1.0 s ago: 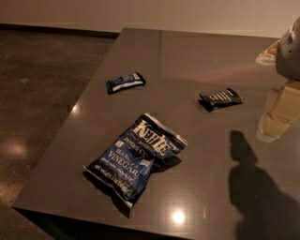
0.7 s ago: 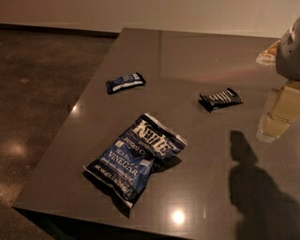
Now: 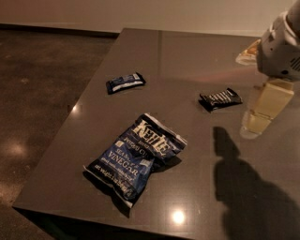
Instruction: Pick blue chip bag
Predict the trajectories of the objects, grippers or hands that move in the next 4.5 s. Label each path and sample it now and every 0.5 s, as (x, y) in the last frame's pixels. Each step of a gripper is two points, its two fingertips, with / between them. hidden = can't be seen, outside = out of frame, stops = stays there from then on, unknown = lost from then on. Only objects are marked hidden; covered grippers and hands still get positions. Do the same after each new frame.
blue Kettle chip bag: (135, 158) (135, 158) (135, 158) (135, 158) (135, 158) (135, 158) (135, 158) (136, 160) (137, 156) (142, 136)
robot gripper: (238, 60)/(247, 136) (202, 72)/(218, 147) (168, 90)/(188, 166) (153, 99)/(176, 173) (138, 109)/(163, 180) (126, 117)/(153, 186) (120, 122)/(149, 190) (122, 137)/(142, 183) (126, 146)/(137, 174) (132, 127)/(139, 144)

